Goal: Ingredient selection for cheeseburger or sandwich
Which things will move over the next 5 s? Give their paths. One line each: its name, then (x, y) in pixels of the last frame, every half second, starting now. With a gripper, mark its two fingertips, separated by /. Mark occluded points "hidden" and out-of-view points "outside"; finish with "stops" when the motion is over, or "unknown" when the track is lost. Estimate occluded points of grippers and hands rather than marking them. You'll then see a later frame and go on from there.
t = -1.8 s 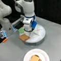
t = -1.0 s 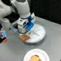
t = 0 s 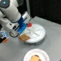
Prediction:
gripper: (21, 32)/(27, 26) (17, 34)/(23, 27) (16, 37)/(20, 29) (16, 39)/(19, 32) (17, 39)/(19, 32) (18, 40)/(19, 33) (19, 40)/(20, 33) (20, 41)/(21, 34) (21, 40)/(22, 33) (21, 40)/(22, 33) (22, 40)/(23, 33)

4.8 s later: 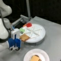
brown bread slice: (24, 37) (24, 37) (24, 37) (24, 37) (24, 37) (24, 38) (23, 38) (23, 38) (24, 40) (27, 44) (29, 47)
gripper: (22, 40)/(22, 33) (23, 39)/(23, 33) (22, 40)/(23, 33) (22, 40)/(23, 33) (22, 40)/(23, 33) (22, 39)/(23, 34) (22, 38)/(23, 37) (21, 39)/(21, 38) (20, 39)/(20, 38) (23, 42)/(23, 41) (26, 46)/(27, 44)

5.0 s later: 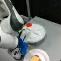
brown bread slice: (29, 47) (31, 52) (34, 56) (35, 59) (36, 59) (36, 59) (36, 59) (36, 59) (35, 59) (35, 58) (35, 57)
gripper: (26, 46)/(27, 44) (28, 49)/(29, 48) (32, 56)/(33, 54) (33, 56)/(34, 54) (33, 56)/(34, 54) (33, 57)/(34, 55) (33, 57)/(34, 55) (33, 57)/(34, 55) (33, 57)/(34, 56) (33, 58)/(34, 56) outside/(35, 53)

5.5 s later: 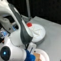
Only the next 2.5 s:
gripper: outside/(35, 52) (30, 60)/(35, 51) (30, 56)/(36, 47) (32, 48)/(38, 41) (30, 42)/(36, 36) (28, 37)/(35, 32)

